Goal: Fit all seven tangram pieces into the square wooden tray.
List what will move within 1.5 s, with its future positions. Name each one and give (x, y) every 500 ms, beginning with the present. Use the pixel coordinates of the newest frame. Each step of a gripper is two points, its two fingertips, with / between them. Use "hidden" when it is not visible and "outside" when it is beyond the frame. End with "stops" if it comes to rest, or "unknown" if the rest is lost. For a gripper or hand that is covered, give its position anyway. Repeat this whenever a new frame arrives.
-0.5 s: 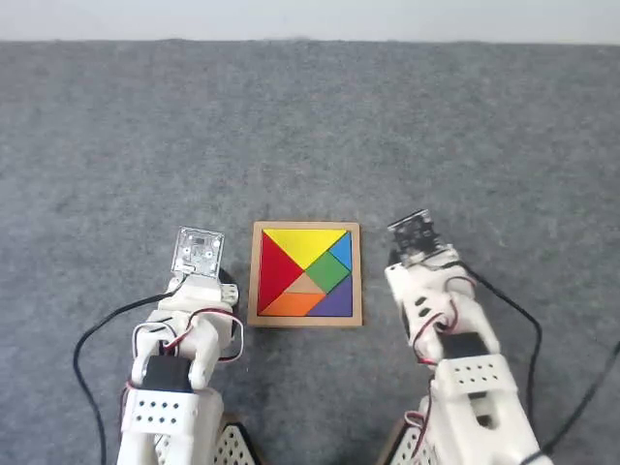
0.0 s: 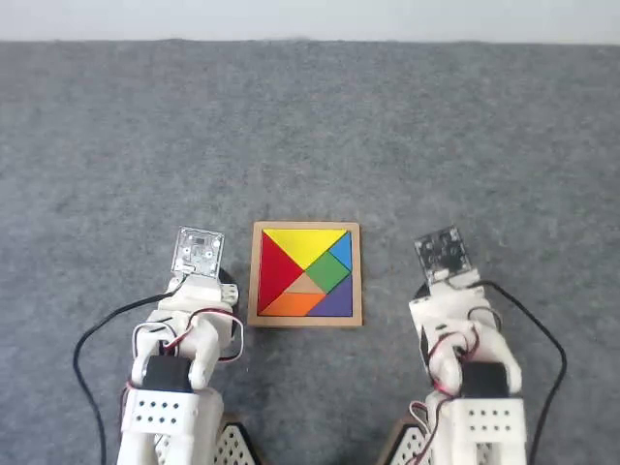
right gripper: (433, 290)/(439, 288) (454, 295)/(460, 294) (459, 295)/(464, 294) (462, 295)/(468, 294)

